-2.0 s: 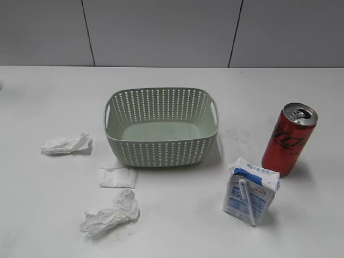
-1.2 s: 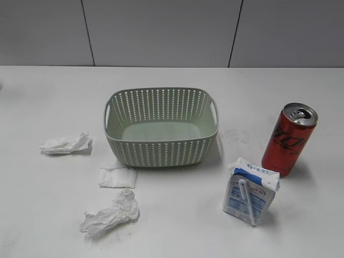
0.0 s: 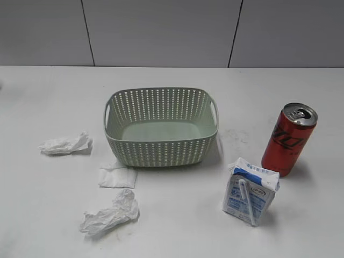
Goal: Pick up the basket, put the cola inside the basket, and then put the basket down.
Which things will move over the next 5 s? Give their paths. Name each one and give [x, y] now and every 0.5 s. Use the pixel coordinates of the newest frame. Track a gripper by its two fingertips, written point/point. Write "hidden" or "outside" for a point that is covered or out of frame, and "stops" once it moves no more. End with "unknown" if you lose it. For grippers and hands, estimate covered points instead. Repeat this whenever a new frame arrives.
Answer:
green perforated basket: [161, 127] [161, 127] [161, 127] [161, 127] [161, 127] [161, 127] [161, 127] [162, 126] [166, 120] [159, 100] [162, 99]
robot's left gripper: outside outside outside [9, 44]/[45, 45] [78, 96]/[110, 98] [100, 121]/[129, 123] [106, 129]/[130, 129] [111, 137]/[125, 137] [114, 125]/[114, 125] [105, 105]/[106, 105] [113, 104]/[113, 104]

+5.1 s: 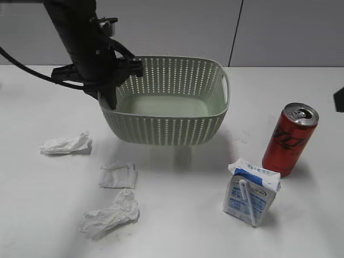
green perforated basket: [164, 100] [160, 102] [161, 101] [163, 102] [166, 104] [169, 106] [169, 110] [168, 112] [168, 115] stops
red cola can: [289, 140] [289, 140] [289, 140] [273, 121] [245, 89] [217, 56] [199, 80] [184, 98] [183, 101] [185, 100] [185, 99]
robot's left gripper: [115, 107]/[115, 107] [112, 107]/[112, 107] [112, 106]/[113, 106] [113, 106]/[113, 106] [115, 104]/[115, 104] [122, 113]/[122, 113] [122, 117]/[122, 117] [121, 118]/[121, 118] [120, 121]/[120, 121] [121, 124]/[121, 124] [122, 123]/[122, 123]
robot's right gripper: outside [297, 106]/[335, 106] [284, 127]/[319, 127] [284, 133]/[314, 133] [294, 96]/[322, 94] outside [193, 74]/[216, 64] [180, 90]/[206, 80] [179, 61]/[212, 52] [274, 44]/[307, 43] outside

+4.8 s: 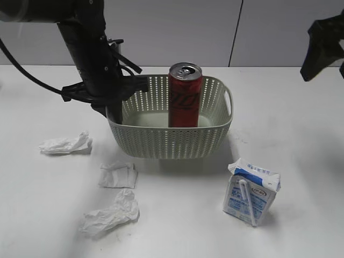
green perforated basket: [170, 116] [171, 113] [172, 112] [175, 106] [178, 117] [178, 118] stops
red cola can: [185, 99] [186, 97] [186, 96] [188, 90] [190, 104] [188, 104] stops
robot's left gripper: [122, 124]/[122, 124] [124, 121]/[124, 121] [124, 120]/[124, 120] [127, 116]/[127, 116] [129, 121]/[138, 119] [115, 121]/[146, 115] [61, 61]/[96, 55] outside/[9, 23] outside outside outside
robot's right gripper: [318, 80]/outside outside outside stops

